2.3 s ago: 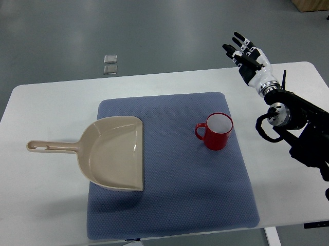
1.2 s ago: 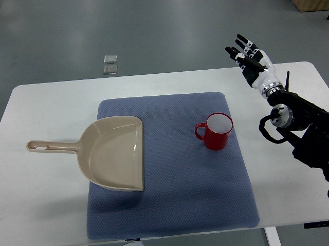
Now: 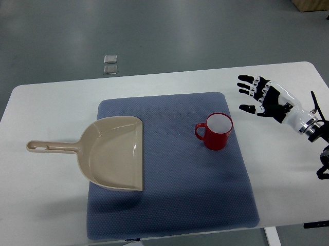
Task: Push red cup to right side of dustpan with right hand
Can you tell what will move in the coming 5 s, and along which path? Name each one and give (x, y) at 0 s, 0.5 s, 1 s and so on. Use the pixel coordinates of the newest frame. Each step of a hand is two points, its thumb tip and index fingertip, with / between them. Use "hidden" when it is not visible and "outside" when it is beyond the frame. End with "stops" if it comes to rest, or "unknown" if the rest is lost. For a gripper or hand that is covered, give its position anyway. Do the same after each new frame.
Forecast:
right robot hand: (240, 107)/(239, 77) (232, 121)/(230, 92) (227, 130)/(224, 99) (223, 135)/(218, 103) (219, 137)/(215, 105) (215, 139)/(212, 106) (210, 138)/(208, 106) (206, 137)/(206, 106) (203, 137)/(205, 106) (201, 135)/(203, 105) (198, 135)/(200, 105)

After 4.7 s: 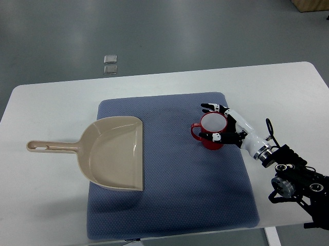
red cup: (212, 131) (209, 131) (204, 132) (194, 135) (185, 139) (177, 141) (167, 146) (165, 149) (163, 149) (162, 150) (161, 151)
right robot hand: (199, 134)/(202, 105) (197, 135)/(199, 106) (192, 134)/(195, 105) (183, 136)/(187, 107) (174, 141)/(177, 111) (167, 142)/(171, 112) (158, 147)/(161, 117) (156, 151)/(158, 123) (154, 152)/(157, 123) (153, 153)/(155, 124) (152, 155)/(154, 124)

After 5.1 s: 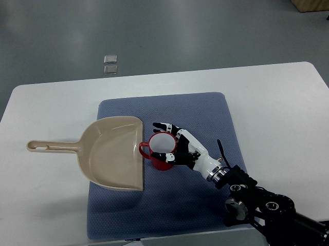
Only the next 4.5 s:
red cup: (161, 151) (158, 153) (158, 154) (151, 158) (153, 158) stops
right robot hand: (152, 155)/(154, 124) (149, 157)/(150, 125) (149, 159)/(150, 127) (143, 163)/(143, 130) (143, 159)/(143, 126) (155, 133)/(158, 104) (170, 102)/(177, 78) (189, 79)/(199, 62) (212, 70)/(222, 61) (214, 64)/(225, 55)

